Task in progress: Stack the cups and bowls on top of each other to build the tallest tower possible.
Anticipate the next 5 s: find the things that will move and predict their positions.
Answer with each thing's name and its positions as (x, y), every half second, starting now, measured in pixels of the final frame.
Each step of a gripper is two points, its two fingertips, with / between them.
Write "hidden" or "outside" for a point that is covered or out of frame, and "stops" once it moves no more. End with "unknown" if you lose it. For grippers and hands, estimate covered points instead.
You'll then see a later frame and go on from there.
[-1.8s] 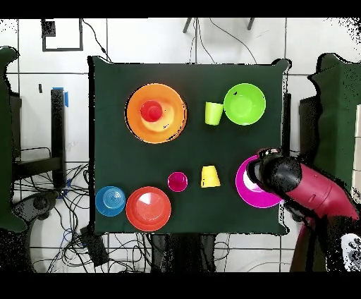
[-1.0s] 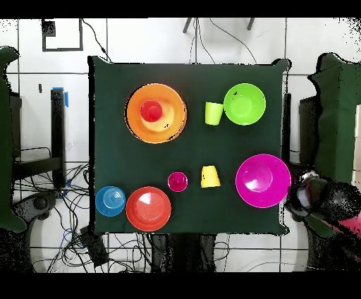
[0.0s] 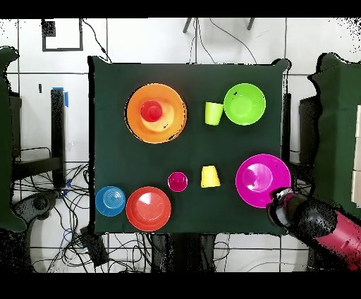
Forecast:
large magenta bowl: (263, 181) (263, 181) (263, 181) (263, 181) (263, 181) (263, 181) (265, 177) (264, 175) (263, 172) (263, 171) (263, 169)
gripper: (278, 194)/(284, 206) (271, 199)/(276, 210) (265, 198)/(271, 208) (253, 196)/(258, 206) (245, 195)/(251, 204) (245, 194)/(251, 203) (247, 190)/(253, 199) (244, 187)/(250, 196) (242, 184)/(248, 193) (242, 183)/(248, 191) (249, 182)/(255, 191)

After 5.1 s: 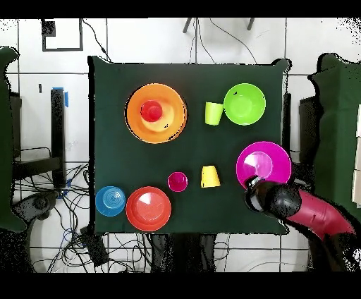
gripper: (251, 182)/(258, 192) (258, 183)/(264, 192) (253, 176)/(259, 186) (244, 171)/(252, 178) (238, 166)/(248, 171) (237, 159)/(246, 165) (238, 159)/(247, 164) (243, 144)/(253, 146) (247, 138)/(258, 141) (249, 139)/(260, 142) (249, 144)/(261, 147)

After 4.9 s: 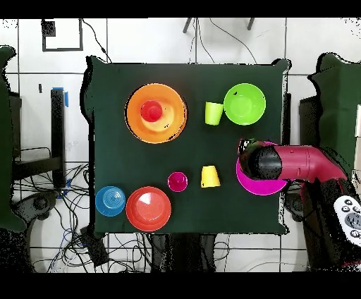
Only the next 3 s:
gripper: (249, 143)/(260, 146) (251, 149)/(262, 152) (248, 154)/(259, 157) (247, 159)/(257, 163) (241, 159)/(251, 163) (239, 157)/(249, 161) (233, 158)/(242, 162)

